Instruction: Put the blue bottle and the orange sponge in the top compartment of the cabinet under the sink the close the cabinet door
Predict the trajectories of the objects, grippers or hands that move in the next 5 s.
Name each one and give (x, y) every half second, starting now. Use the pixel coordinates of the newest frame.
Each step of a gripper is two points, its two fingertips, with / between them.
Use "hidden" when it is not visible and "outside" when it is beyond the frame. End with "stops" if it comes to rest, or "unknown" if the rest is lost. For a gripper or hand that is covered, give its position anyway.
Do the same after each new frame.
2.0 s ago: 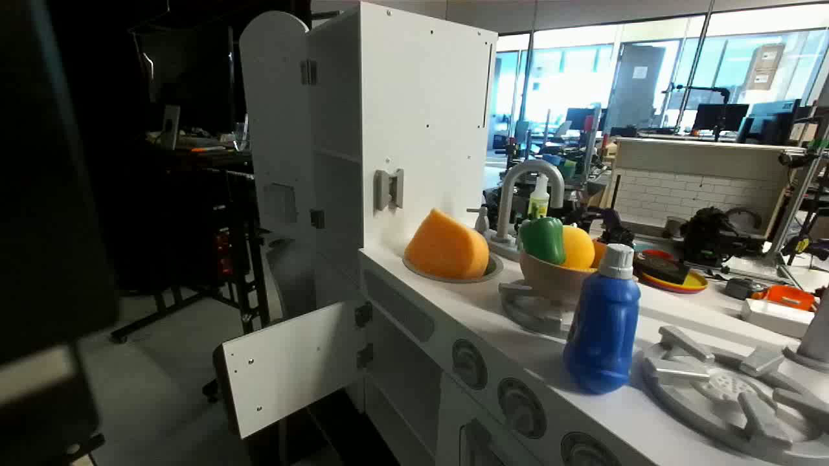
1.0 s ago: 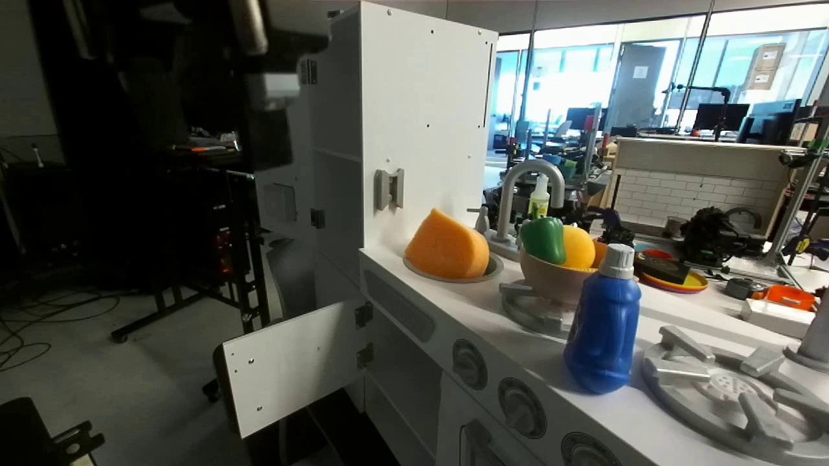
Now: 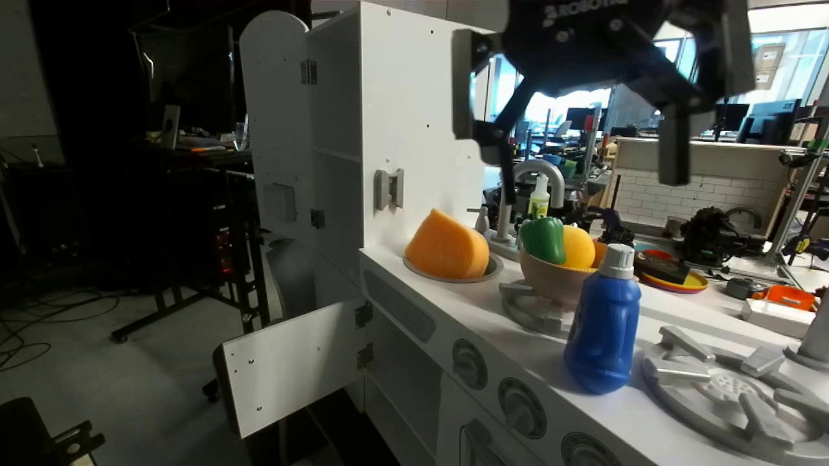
blue bottle: (602, 324) (602, 324) (602, 324) (602, 324) (602, 324) (630, 325) (609, 286) (564, 195) (352, 230) (239, 337) (315, 352)
robot gripper: (509, 205)/(674, 184) (530, 247)/(685, 239) (552, 290)/(696, 295) (553, 308)/(681, 316) (563, 309)/(680, 315) (613, 312)/(687, 317) (592, 272)/(667, 274) (542, 175)/(628, 172) (324, 207)/(411, 203) (202, 324)/(270, 315) (286, 339)/(332, 328)

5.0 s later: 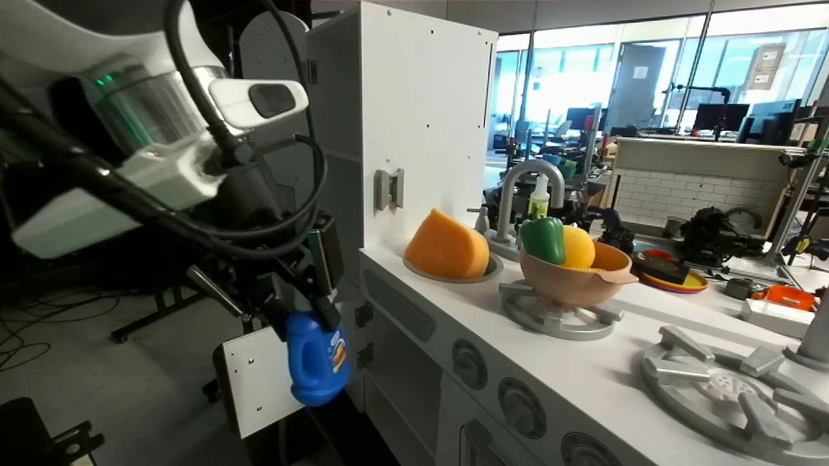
blue bottle: (315, 352) (358, 368) (388, 380) (406, 387) (414, 390) (419, 386) stops
robot gripper: (286, 339)/(332, 328) (334, 357)/(368, 347) (364, 373)/(395, 361) (384, 385)/(411, 370) (392, 393)/(415, 374) (401, 392)/(419, 372) (411, 387)/(429, 369) (414, 391)/(431, 368) (399, 400)/(422, 362) (377, 400)/(406, 366) (350, 384)/(386, 350)

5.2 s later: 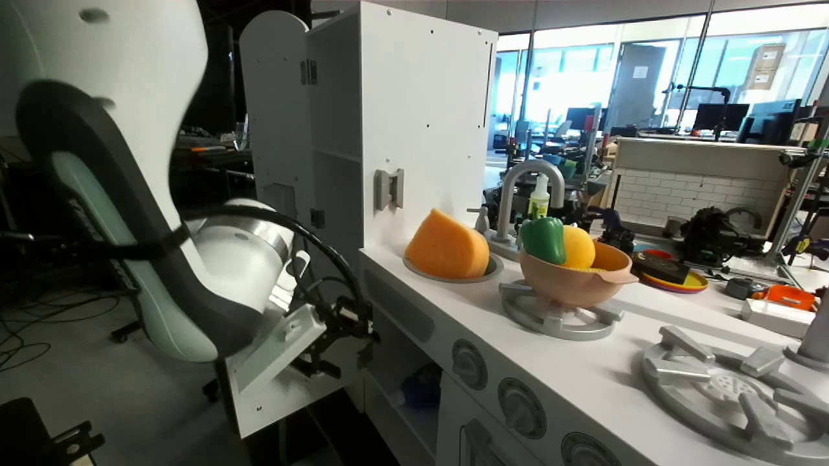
robot gripper: (338, 375)/(378, 340) (336, 310)/(388, 276) (377, 216)/(442, 194) (402, 214)/(465, 202) (424, 215)/(485, 211) (428, 233)/(486, 231) (423, 244)/(478, 246) (426, 247)/(477, 253) (431, 249)/(469, 254) (435, 251)/(460, 255) (445, 237)/(464, 240)

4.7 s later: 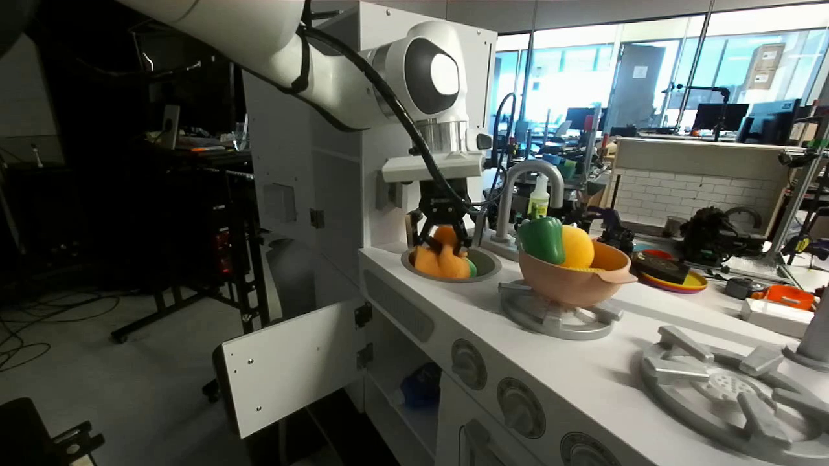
orange sponge: (442, 258) (452, 243) (503, 184) (478, 193) (453, 203) (414, 230) (345, 294) (272, 386) (311, 395) (355, 397) (355, 389)
robot gripper: (437, 251)/(457, 255) (452, 227)/(470, 230) (505, 164)/(526, 164) (477, 172)/(497, 171) (449, 180)/(468, 177) (409, 206)/(428, 203) (338, 265)/(360, 261) (263, 355)/(287, 349) (301, 368)/(326, 362) (344, 374)/(369, 370) (345, 371)/(366, 366)

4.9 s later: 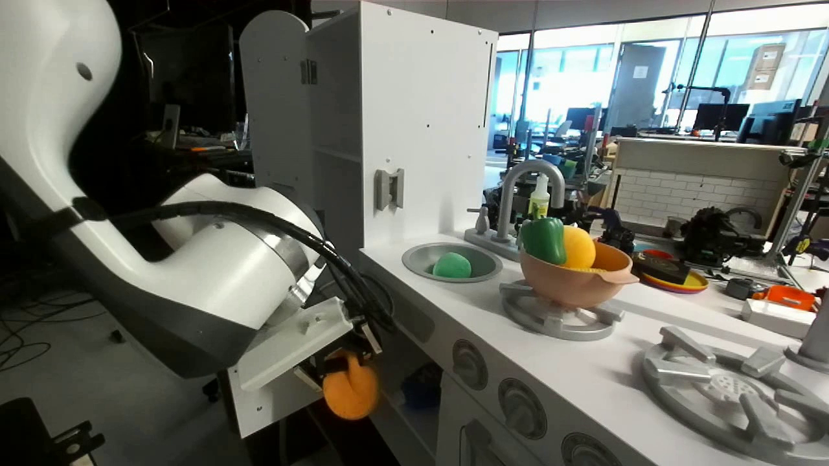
orange sponge: (350, 387) (389, 398) (395, 389) (400, 389) (405, 397) (405, 411) (405, 425) (405, 427) (403, 420) (403, 411) (403, 403)
robot gripper: (341, 369)/(361, 365) (375, 385)/(393, 376) (381, 377)/(398, 369) (384, 377)/(402, 369) (386, 385)/(405, 375) (386, 397)/(405, 388) (386, 410)/(405, 400) (386, 412)/(405, 403) (385, 406)/(404, 396) (385, 396)/(404, 386) (385, 387)/(404, 378)

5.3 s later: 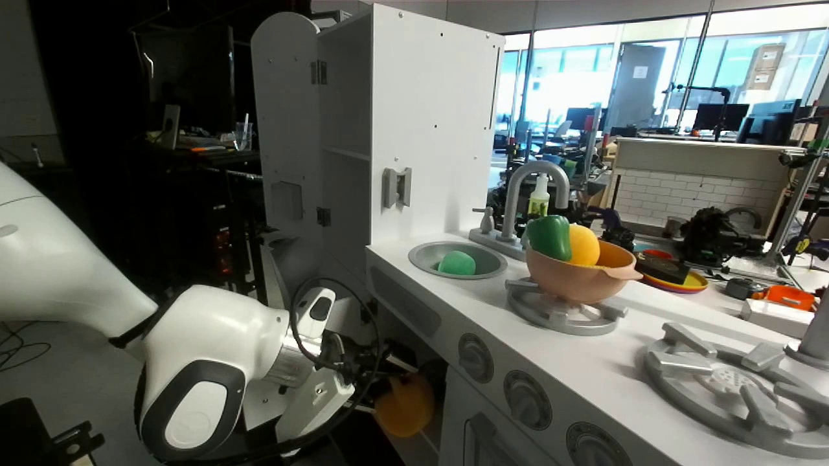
orange sponge: (404, 405) (398, 409) (351, 403) (366, 392) (380, 380) (395, 373) (414, 420) (411, 434) (403, 417) (404, 391) (408, 382)
robot gripper: (386, 390)/(405, 381) (380, 393)/(400, 384) (335, 390)/(355, 381) (351, 377)/(369, 369) (366, 365)/(384, 357) (381, 356)/(399, 349) (399, 401)/(418, 392) (396, 418)/(415, 409) (390, 403)/(408, 394) (390, 380)/(408, 370) (394, 371)/(411, 362)

